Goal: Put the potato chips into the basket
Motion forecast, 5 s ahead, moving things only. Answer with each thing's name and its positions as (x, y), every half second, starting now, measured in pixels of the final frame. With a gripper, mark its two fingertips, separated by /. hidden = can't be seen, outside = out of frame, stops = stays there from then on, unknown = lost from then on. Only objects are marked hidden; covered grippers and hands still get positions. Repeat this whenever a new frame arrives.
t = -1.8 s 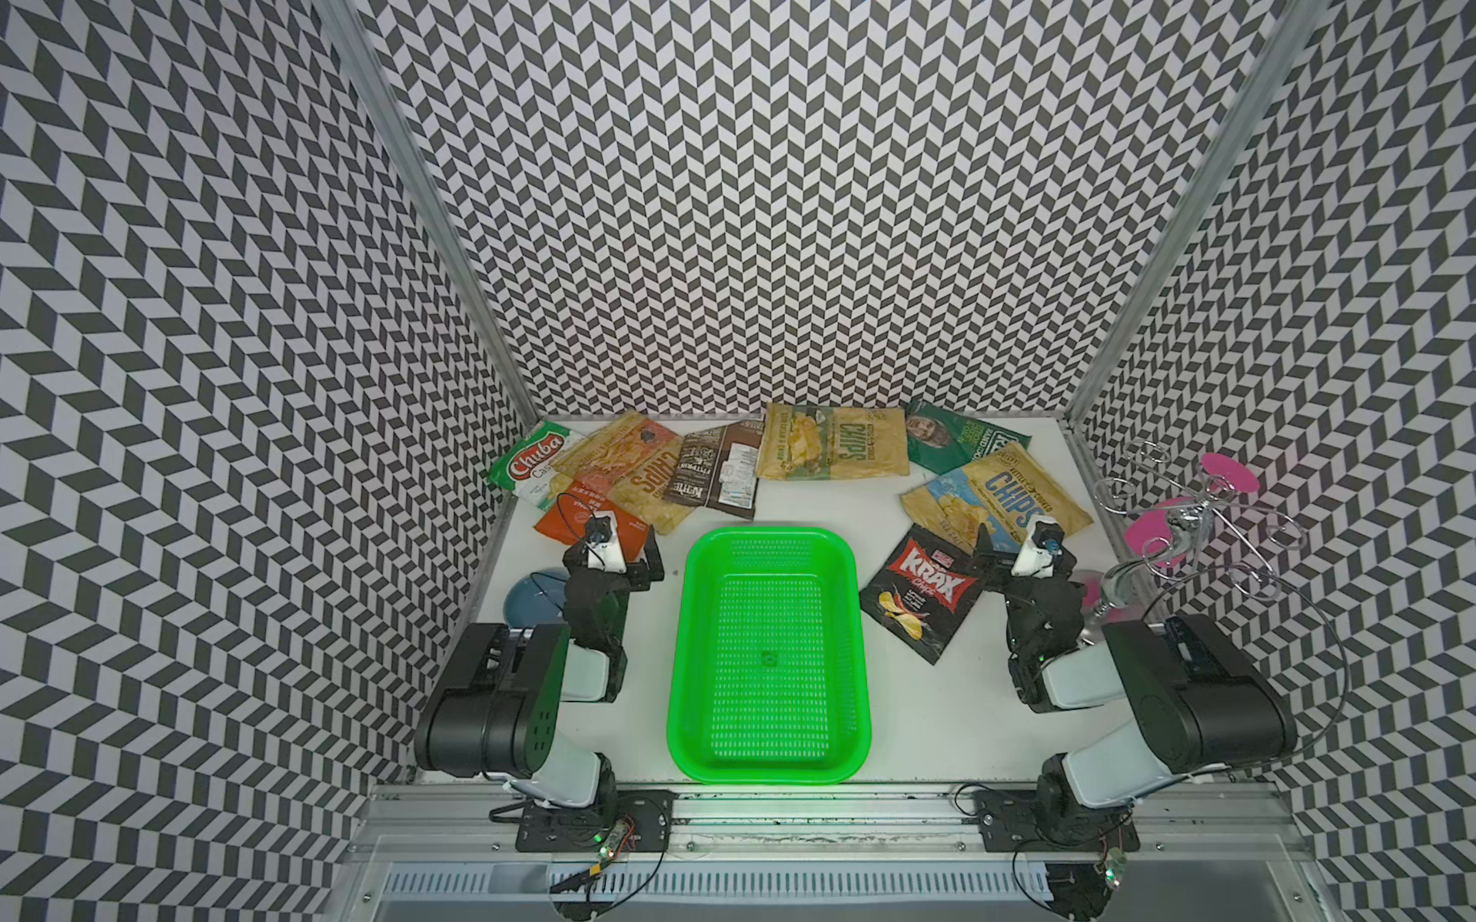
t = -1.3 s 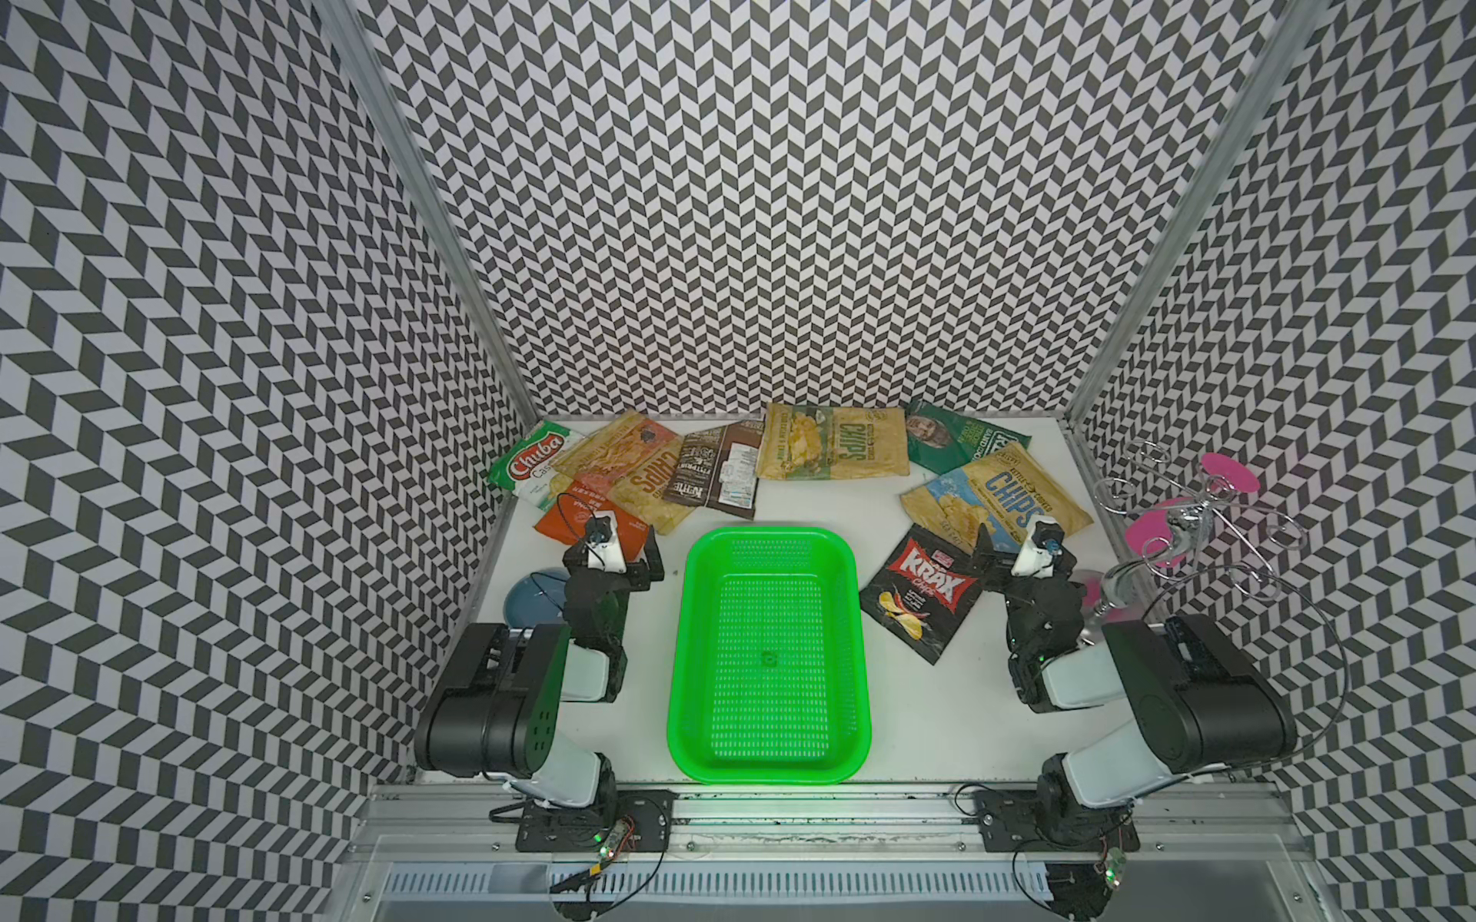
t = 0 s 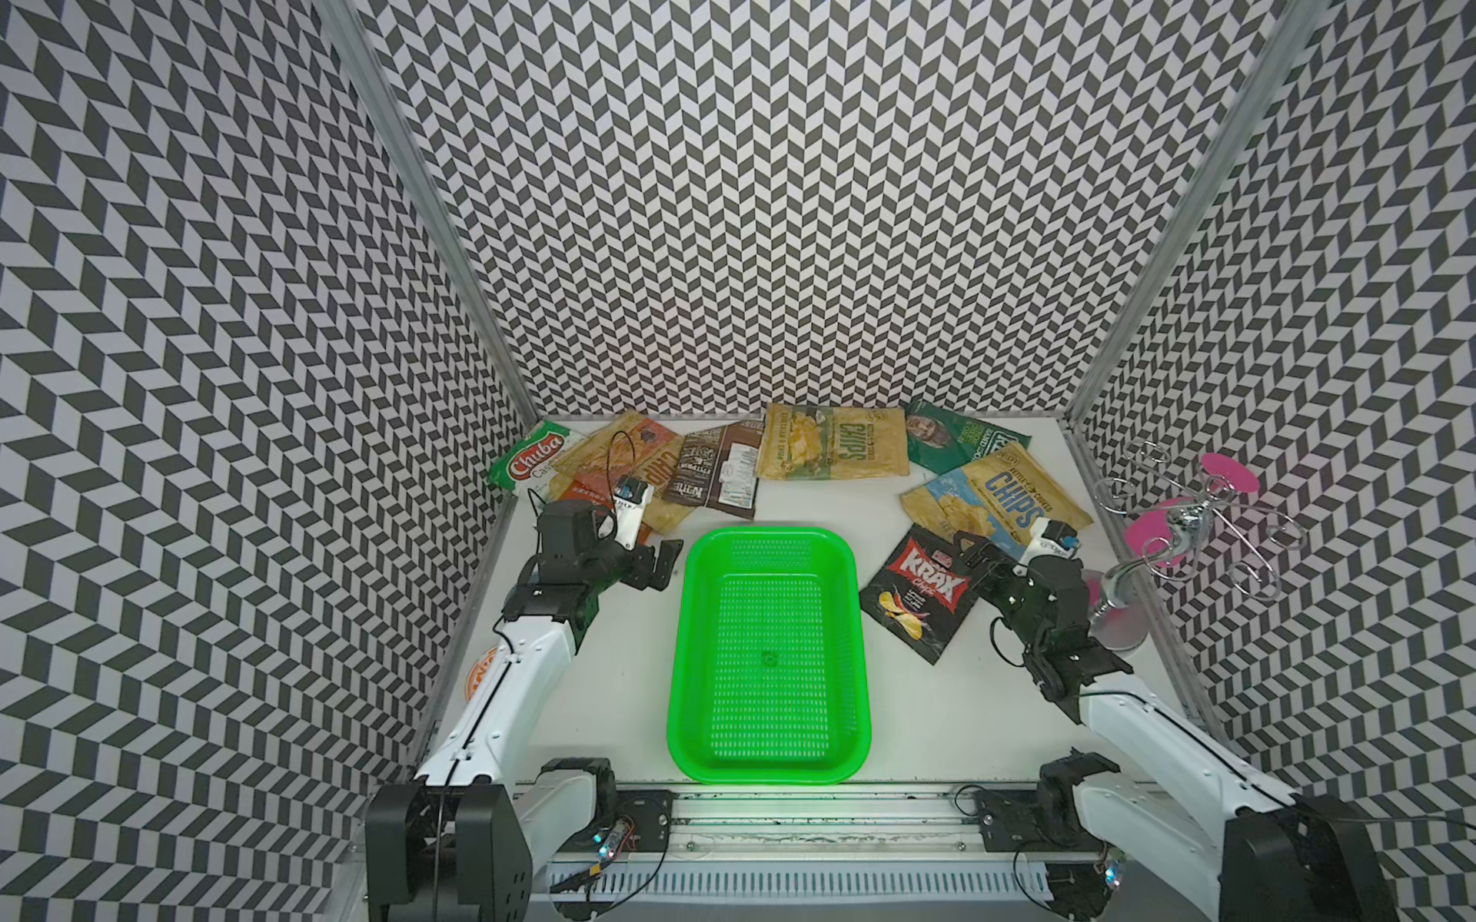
black Krax chips bag: (925, 592) (925, 592) (925, 592) (925, 592) (921, 584) (943, 556) (931, 519) (835, 532) (782, 585) (748, 616) (726, 631)
robot's right gripper: (956, 535)/(996, 563) (931, 594)/(964, 614) (942, 592)/(974, 613) (940, 600)/(969, 621) (938, 606)/(946, 612) (954, 566)/(955, 566) (949, 506)/(950, 506) (840, 537)/(841, 536) (771, 598)/(771, 598) (745, 615)/(746, 615) (723, 618)/(724, 619)

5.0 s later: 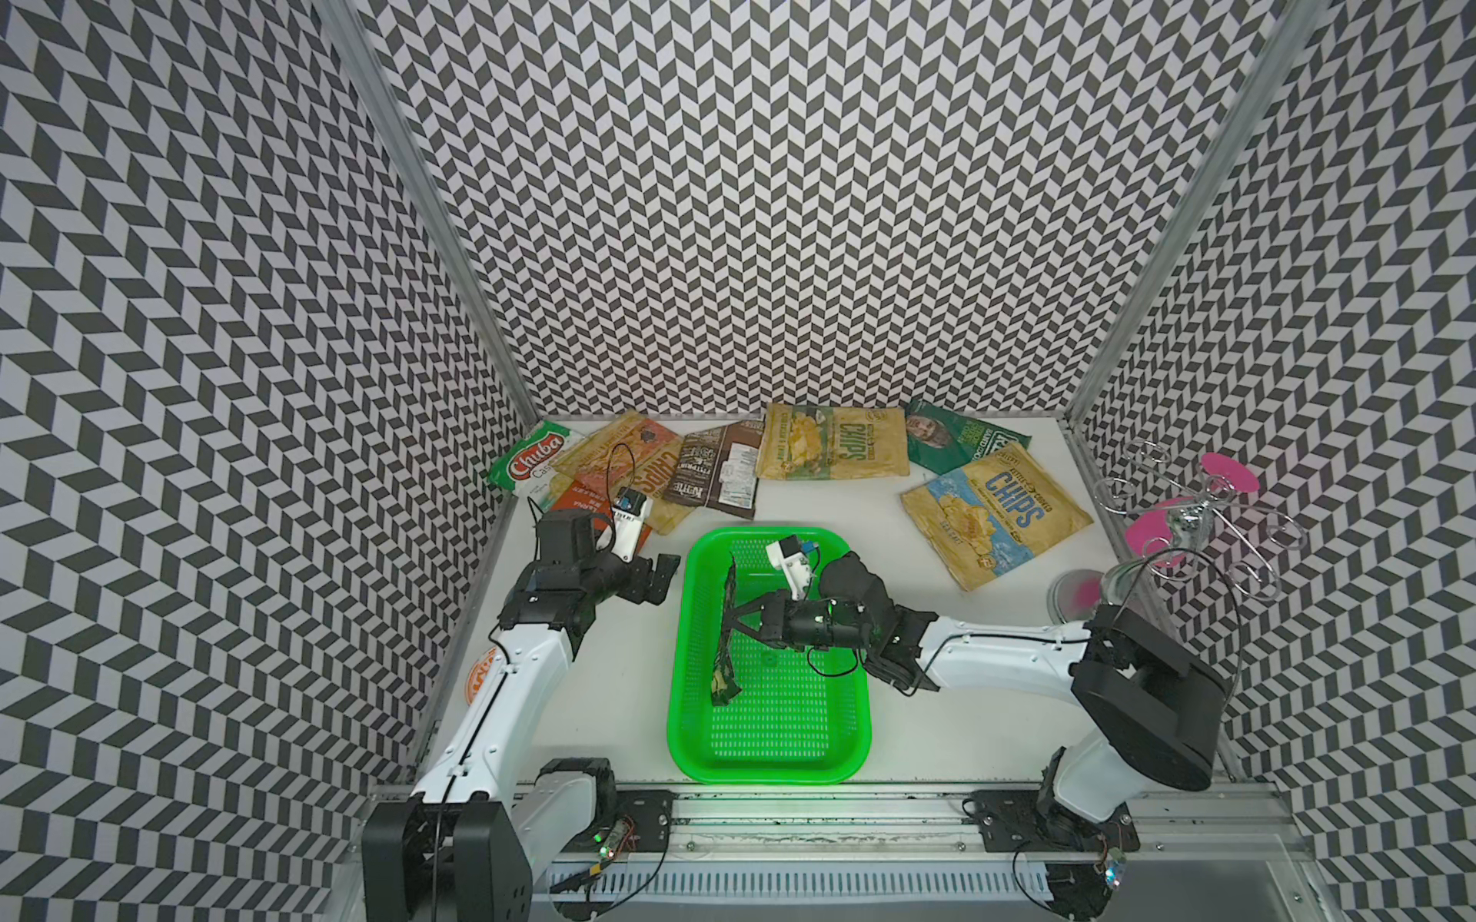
black Krax chips bag: (726, 632) (715, 625) (731, 627) (766, 636) stops
yellow and blue chips bag: (994, 512) (994, 512) (994, 512) (994, 512) (994, 512) (994, 512) (994, 512) (994, 512) (983, 507) (953, 513) (912, 524)
robot's right gripper: (724, 619)/(725, 619) (713, 609)/(714, 609) (734, 600)/(741, 602) (799, 551)/(821, 554) (895, 563)/(915, 578) (952, 571)/(965, 594) (956, 570)/(967, 594) (955, 575)/(958, 581) (964, 549)/(964, 550) (938, 503)/(939, 503) (902, 477)/(902, 477)

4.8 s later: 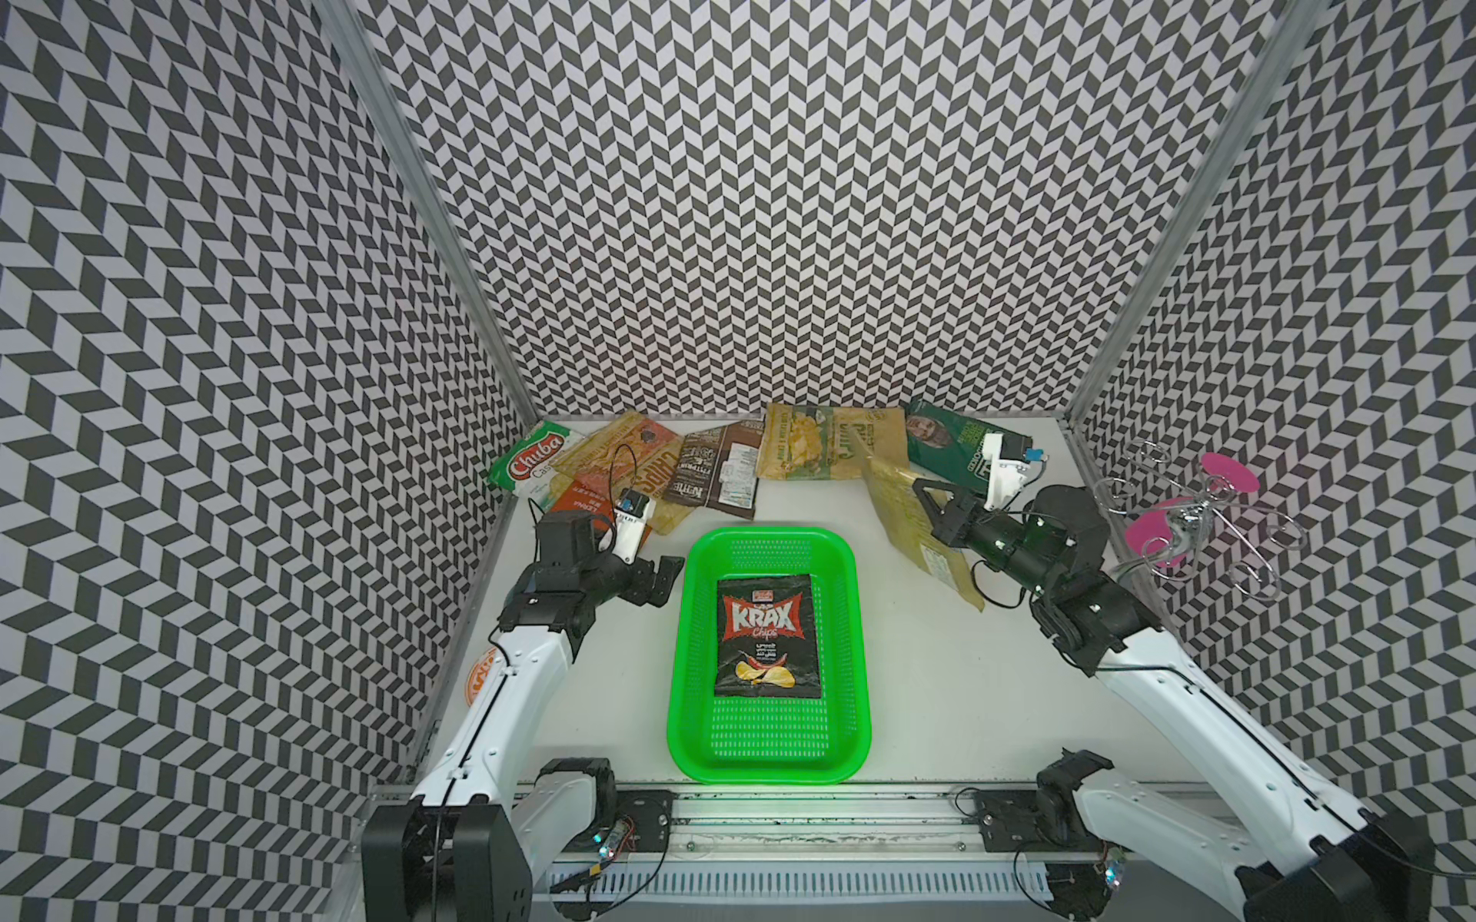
yellow and blue chips bag: (927, 526) (881, 521) (814, 535) (745, 556) (729, 535) stops
robot's left gripper: (630, 541)/(681, 562) (630, 541)/(681, 562) (630, 541)/(681, 562) (615, 540)/(668, 558) (568, 524)/(624, 532) (577, 527)/(632, 535) (604, 491)/(647, 529) (634, 490)/(649, 539) (651, 520)/(651, 520) (657, 489)/(658, 491) (676, 504)/(676, 505)
robot's right gripper: (914, 484)/(914, 484) (890, 469)/(891, 468) (846, 478)/(846, 477) (759, 507)/(759, 506) (732, 487)/(733, 486) (728, 479)/(728, 479) (727, 485)/(727, 485) (728, 492)/(728, 492) (731, 495)/(732, 494) (753, 497)/(753, 496) (767, 479)/(767, 479)

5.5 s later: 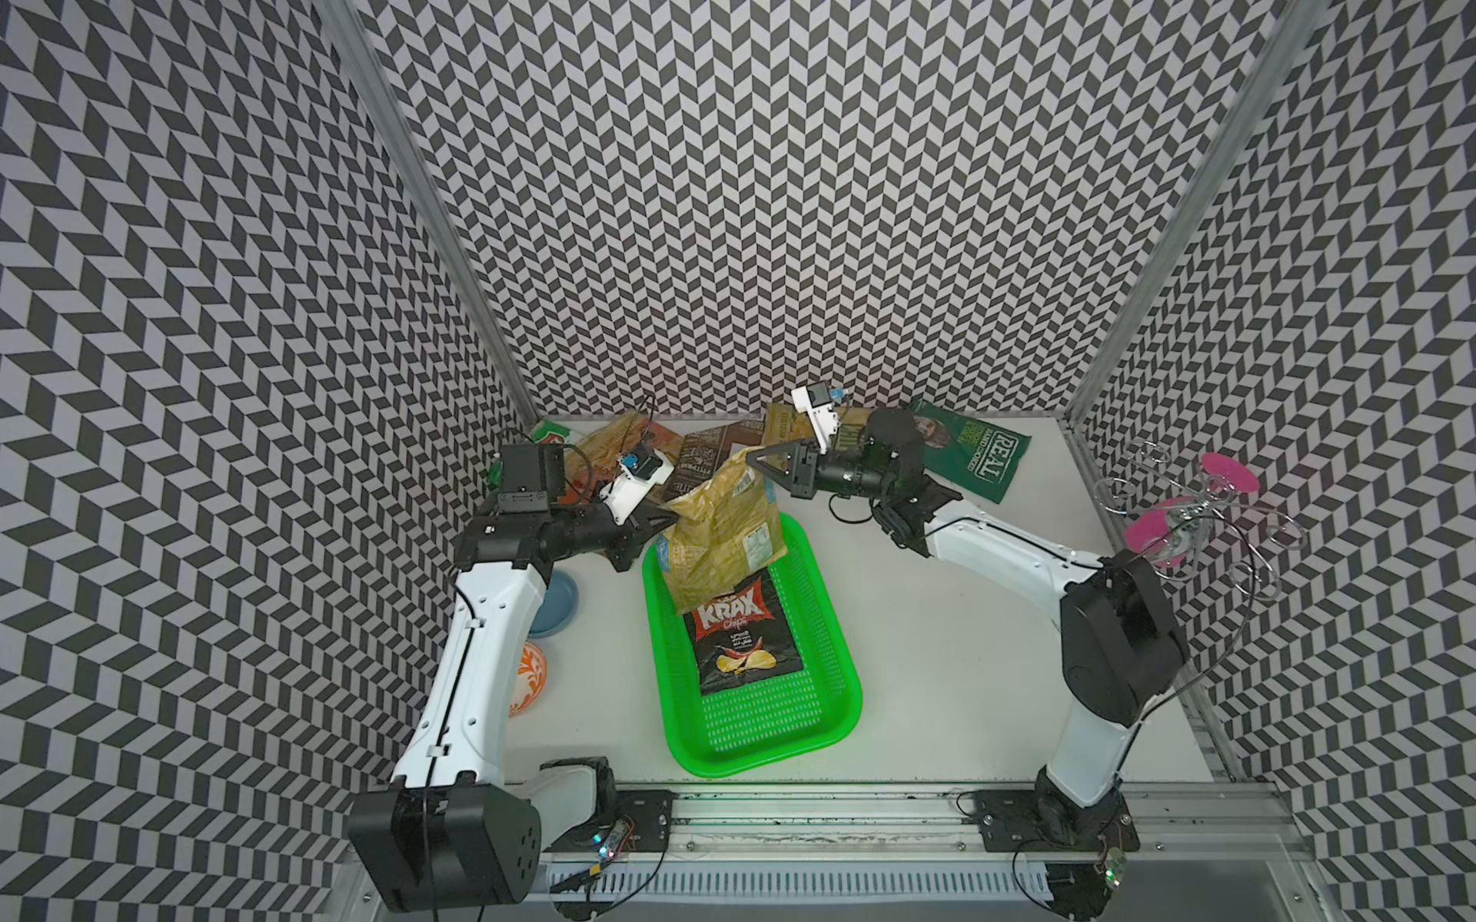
yellow and blue chips bag: (720, 530) (723, 537) (726, 545) (749, 585) (778, 633) (779, 636) (777, 648) stops
robot's left gripper: (676, 516)/(677, 516) (666, 500)/(667, 501) (676, 521)/(676, 522) (686, 551)/(698, 592) (684, 526)/(703, 588) (650, 553)/(690, 586) (643, 545)/(684, 571) (644, 548)/(685, 573) stops
robot's right gripper: (750, 454)/(750, 454) (749, 454)/(750, 453) (765, 489)/(766, 489) (798, 554)/(802, 550) (826, 563)/(840, 540) (762, 633)/(780, 611) (719, 701)/(741, 675) (715, 660)/(740, 635) (754, 605)/(789, 582) (745, 631)/(781, 606) (727, 627)/(764, 601)

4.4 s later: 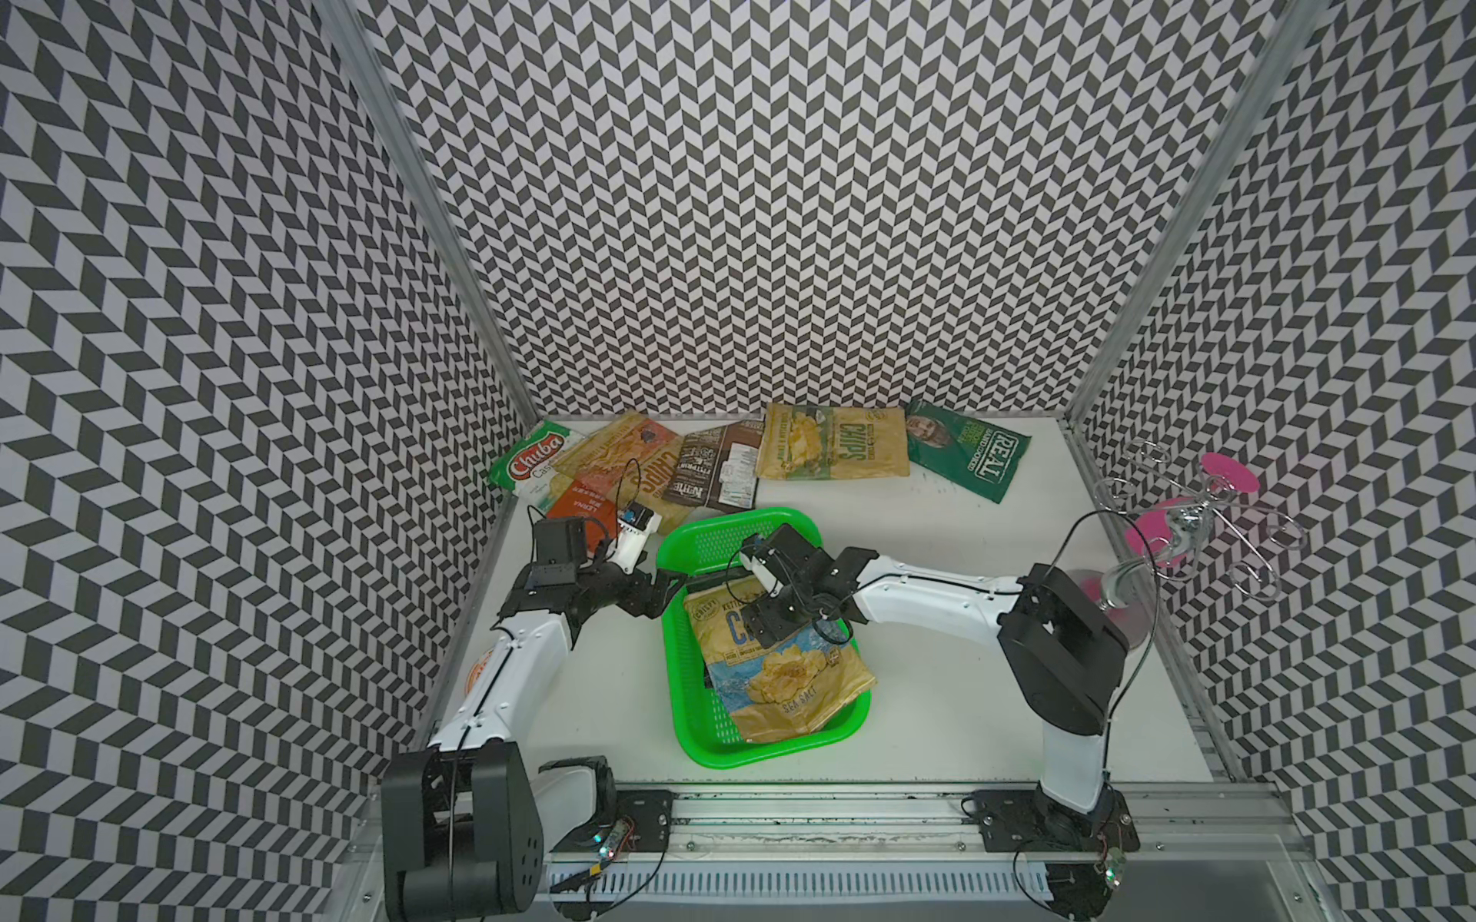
robot's right gripper: (747, 628)/(784, 602) (733, 626)/(769, 601) (711, 633)/(745, 608) (727, 613)/(731, 609) (742, 603)/(744, 602) (729, 594)/(737, 590) (704, 607)/(737, 586) (718, 708)/(733, 690) (721, 697)/(746, 672) (774, 535)/(802, 527) (831, 482)/(859, 495)

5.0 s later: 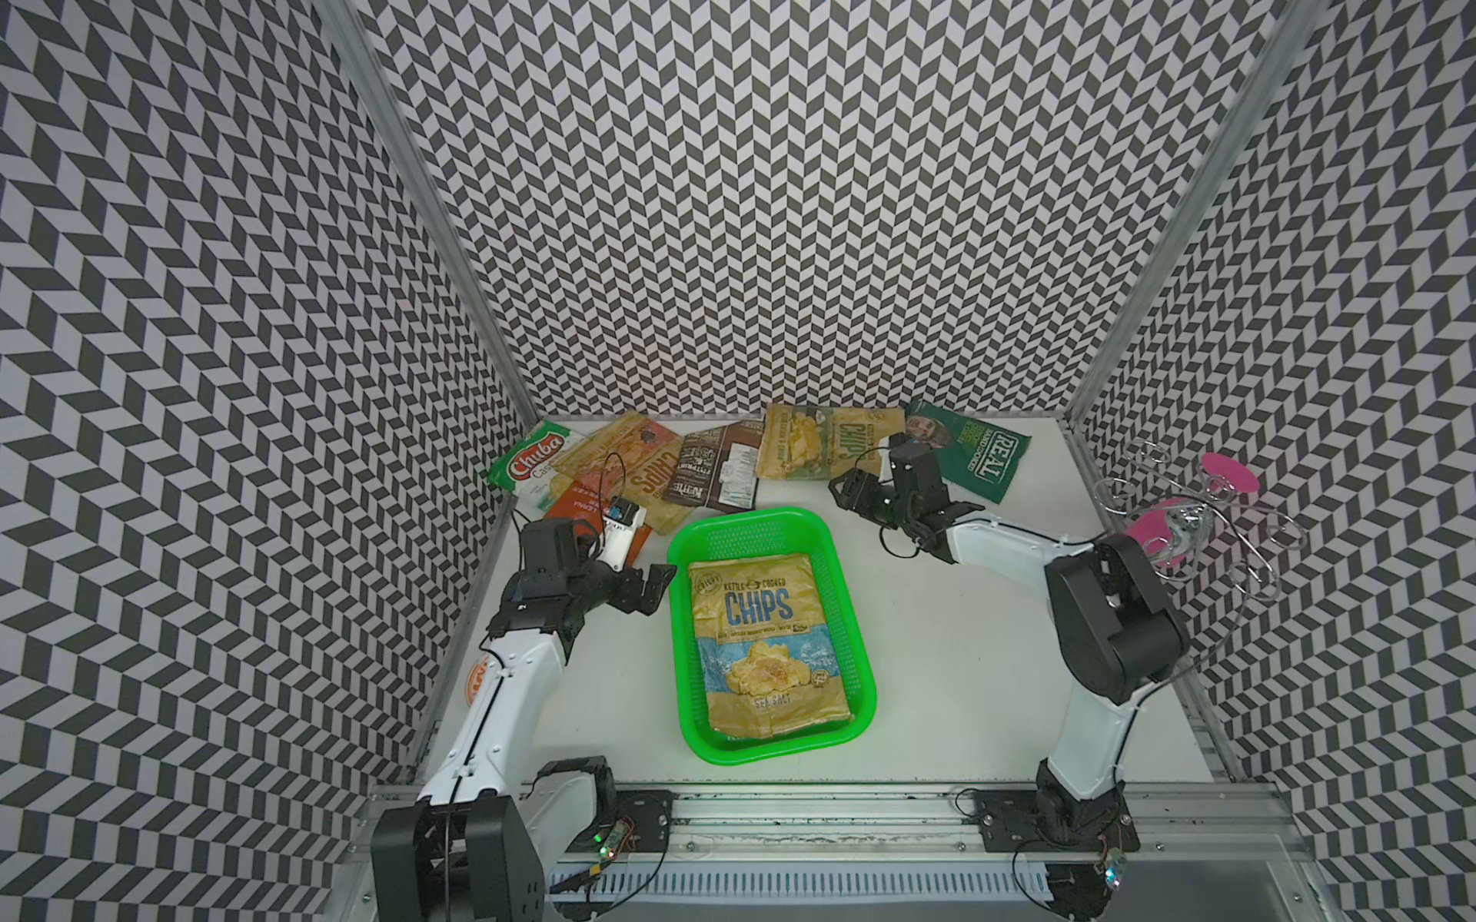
yellow and green chips bag: (835, 443) (835, 443) (835, 443) (835, 443) (848, 418) (831, 405) (811, 459) (773, 534) (759, 598) (766, 627) (759, 637)
robot's left gripper: (625, 546)/(675, 570) (627, 549)/(676, 572) (627, 549)/(676, 572) (627, 549)/(676, 572) (627, 547)/(676, 571) (621, 538)/(672, 562) (626, 487)/(674, 518) (642, 482)/(686, 521) (663, 487)/(688, 544) (699, 515)/(703, 579) (714, 517)/(713, 587)
robot's right gripper: (831, 482)/(859, 495) (833, 464)/(859, 482) (864, 466)/(887, 487) (871, 464)/(872, 465) (857, 389)/(858, 390) (840, 365)/(842, 365) (813, 402)/(814, 401) (776, 505)/(776, 504) (762, 578)/(761, 576) (774, 599)/(773, 597) (768, 619)/(767, 617)

